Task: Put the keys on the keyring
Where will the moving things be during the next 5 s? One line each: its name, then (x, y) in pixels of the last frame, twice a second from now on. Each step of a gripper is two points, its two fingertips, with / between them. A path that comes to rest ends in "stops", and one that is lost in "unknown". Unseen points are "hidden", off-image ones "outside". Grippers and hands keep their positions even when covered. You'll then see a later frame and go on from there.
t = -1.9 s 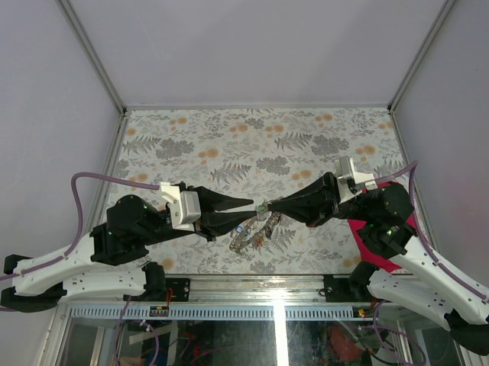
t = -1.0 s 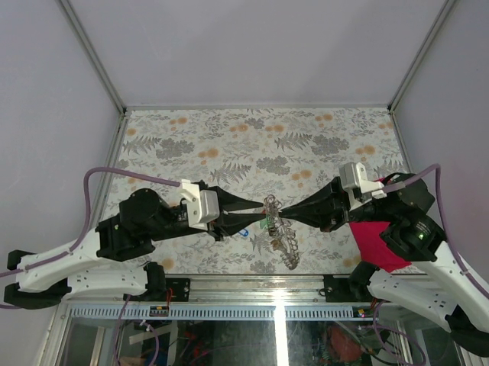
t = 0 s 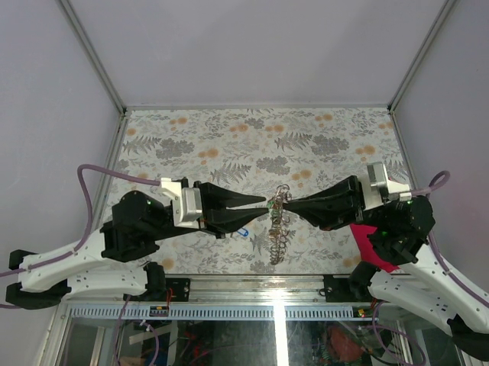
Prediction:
large metal keyring with loops: (279, 224) (280, 226) (281, 228) (281, 230) (278, 231) (273, 231) (269, 235) (277, 240) (272, 238) (266, 239) (268, 232)
robot's left gripper: (268, 200)/(270, 208) (277, 205)/(279, 213) (280, 204)/(281, 213) (281, 210)/(281, 210) (278, 207)/(278, 207) (276, 210)/(276, 210) (269, 213)/(269, 213) (270, 218)/(270, 218) (269, 218)/(269, 218) (265, 213)/(266, 219) (254, 201)/(257, 212)
robot's right gripper: (283, 202)/(283, 202) (282, 205)/(282, 205) (280, 207)/(280, 207) (280, 209)/(280, 209) (291, 209)/(292, 199) (280, 215)/(281, 204) (275, 220)/(276, 210) (271, 220)/(270, 212) (268, 219)/(268, 217) (267, 218)/(267, 218) (268, 207)/(268, 207)

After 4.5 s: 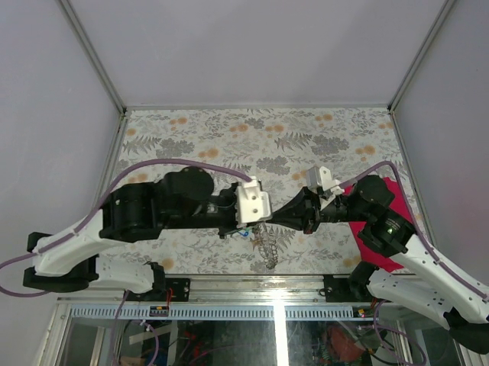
large metal keyring with loops: (266, 239) (268, 232) (271, 227) (274, 227) (275, 227) (269, 236) (271, 240) (271, 236) (269, 231) stops
robot's left gripper: (264, 212)/(265, 218) (254, 201)/(258, 211) (265, 200)/(267, 210) (274, 207)/(274, 207) (276, 208)/(276, 208) (271, 216)/(271, 216) (266, 219)/(266, 219) (266, 219)/(266, 219) (257, 202)/(260, 217) (265, 197)/(269, 212) (270, 207)/(271, 208)
robot's right gripper: (266, 218)/(266, 218) (268, 206)/(268, 206) (271, 203)/(271, 203) (273, 204)/(273, 204) (280, 211)/(280, 200) (274, 221)/(274, 209) (268, 224)/(267, 213) (266, 221)/(266, 221) (264, 211)/(264, 211) (269, 206)/(269, 206) (270, 206)/(270, 206)

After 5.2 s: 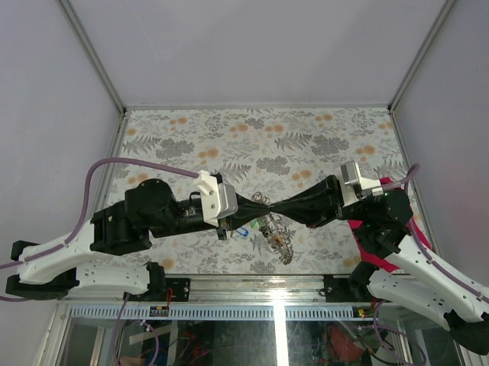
large metal keyring with loops: (274, 229) (276, 232) (278, 235) (280, 239) (278, 236) (278, 232) (284, 235) (308, 228) (313, 227) (307, 229) (302, 230)
robot's left gripper: (272, 209)/(272, 209) (277, 214)/(277, 214) (276, 218)/(276, 218) (277, 221)/(277, 221) (277, 221)/(277, 221) (256, 204)/(259, 216) (260, 204)/(265, 215) (260, 188)/(267, 195) (252, 197)/(260, 200) (227, 217)/(236, 217) (230, 221)/(235, 220)
robot's right gripper: (270, 207)/(270, 206) (279, 215)/(279, 205) (279, 222)/(278, 212) (278, 222)/(277, 212) (274, 218)/(274, 218) (282, 216)/(282, 216) (287, 217)/(287, 217) (309, 212)/(309, 212) (321, 209)/(321, 209) (312, 212)/(312, 212) (306, 214)/(306, 214)

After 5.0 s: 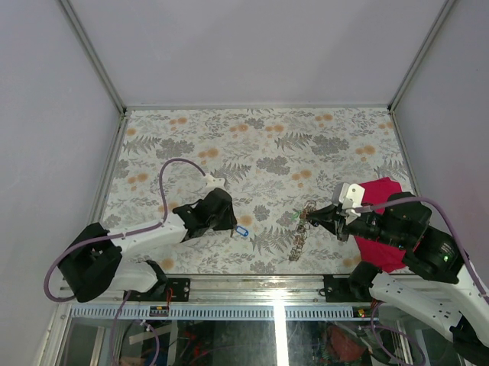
large metal keyring with loops: (302, 230) (300, 232) (299, 232) (299, 232) (299, 233) (296, 227) (285, 225) (267, 227) (261, 229) (258, 229) (256, 228)
key with blue tag: (239, 230) (239, 230) (239, 230) (240, 229) (241, 228) (240, 213) (241, 197) (241, 195) (243, 205) (244, 210) (244, 211)
robot's left gripper: (230, 221)/(235, 220) (232, 222)/(237, 222) (233, 224)/(237, 223) (236, 224)/(237, 224) (238, 220)/(238, 220) (242, 205)/(242, 205) (243, 186)/(243, 186) (241, 186)/(241, 186) (243, 200)/(243, 200) (247, 202)/(247, 202) (246, 202)/(246, 202)
robot's right gripper: (306, 214)/(306, 214) (305, 215)/(305, 215) (304, 215)/(304, 215) (305, 215)/(305, 215) (304, 215)/(304, 215) (302, 211)/(302, 211) (288, 208)/(288, 208) (268, 208)/(268, 208) (262, 208)/(262, 208) (258, 207)/(258, 207) (256, 207)/(256, 207)

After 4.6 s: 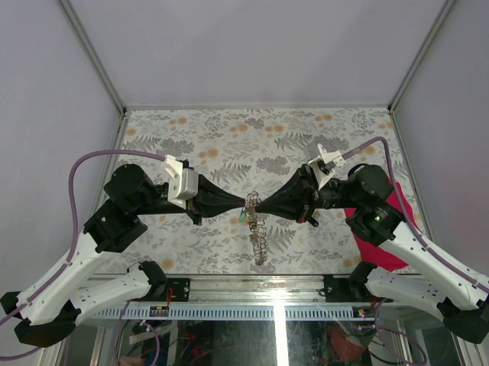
robot's right gripper: (256, 207)/(256, 207) (256, 208)/(256, 208) (255, 207)/(255, 207) (255, 204)/(255, 204) (255, 202)/(255, 202) (262, 205)/(262, 205) (255, 208)/(255, 208) (255, 208)/(255, 208) (255, 203)/(255, 203) (256, 200)/(256, 200) (257, 197)/(257, 197)

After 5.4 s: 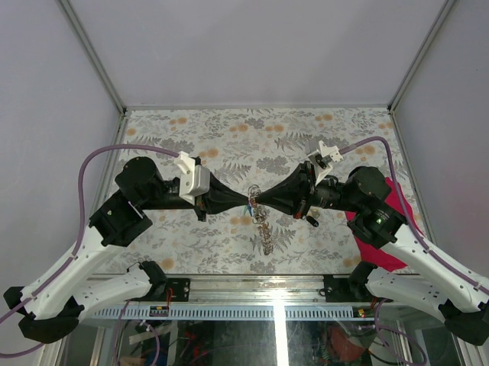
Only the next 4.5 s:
robot's right gripper: (256, 197)/(256, 197) (257, 194)/(257, 194) (258, 192)/(258, 192) (256, 191)/(256, 191) (256, 190)/(256, 190) (255, 191)/(255, 191) (255, 191)/(255, 191) (260, 189)/(260, 189) stops

